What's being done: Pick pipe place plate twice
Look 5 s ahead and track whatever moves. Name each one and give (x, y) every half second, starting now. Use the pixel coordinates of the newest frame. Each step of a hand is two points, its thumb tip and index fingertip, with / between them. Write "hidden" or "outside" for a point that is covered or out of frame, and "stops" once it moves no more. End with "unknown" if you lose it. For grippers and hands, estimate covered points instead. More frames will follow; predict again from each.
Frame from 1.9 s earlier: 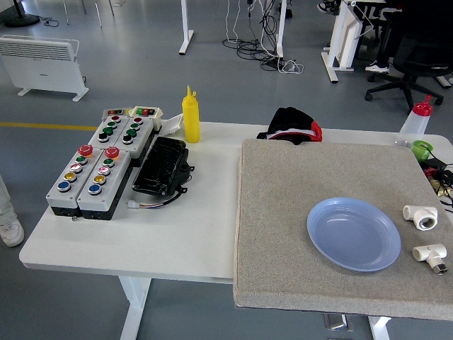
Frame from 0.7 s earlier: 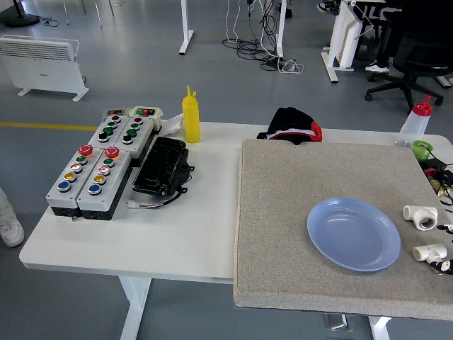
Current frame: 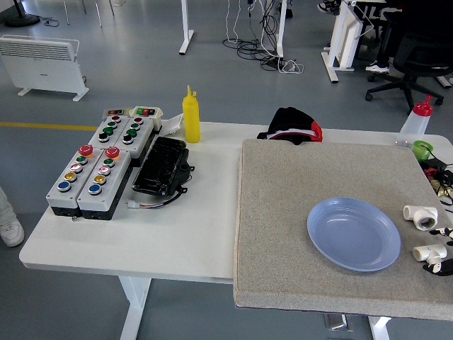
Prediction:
white pipe tee with protruding metal thread: (431, 257) (433, 257) (437, 255) (429, 237) (400, 212) (360, 228) (347, 239) stops
white and black robot hand: (424, 266)/(430, 232) (427, 267)/(430, 245) (434, 263)/(429, 242) (426, 246)/(420, 223) (398, 223)/(390, 198) (361, 238)/(349, 215) (353, 247)/(343, 219) (357, 227)/(355, 185) (388, 214)/(392, 175) (403, 218)/(410, 184) (411, 225)/(416, 194)

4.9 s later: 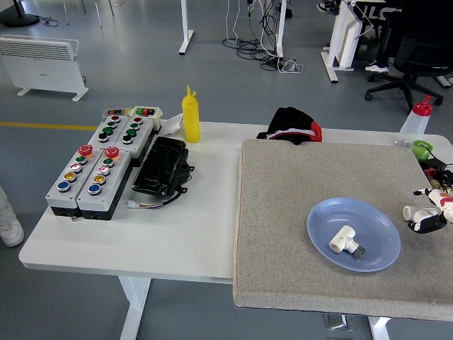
white pipe tee with threaded socket: (421, 217) (421, 217) (420, 216) (421, 215) (423, 205) (408, 178) (345, 196) (359, 208) (352, 212) (336, 211) (328, 216)
white and black robot hand: (409, 225)/(415, 193) (417, 225)/(420, 199) (420, 227)/(421, 204) (422, 229)/(421, 205) (425, 219)/(423, 194) (411, 195)/(408, 166) (352, 212)/(341, 183) (367, 222)/(355, 194) (361, 224)/(356, 193) (364, 209)/(365, 168) (372, 164)/(386, 123)

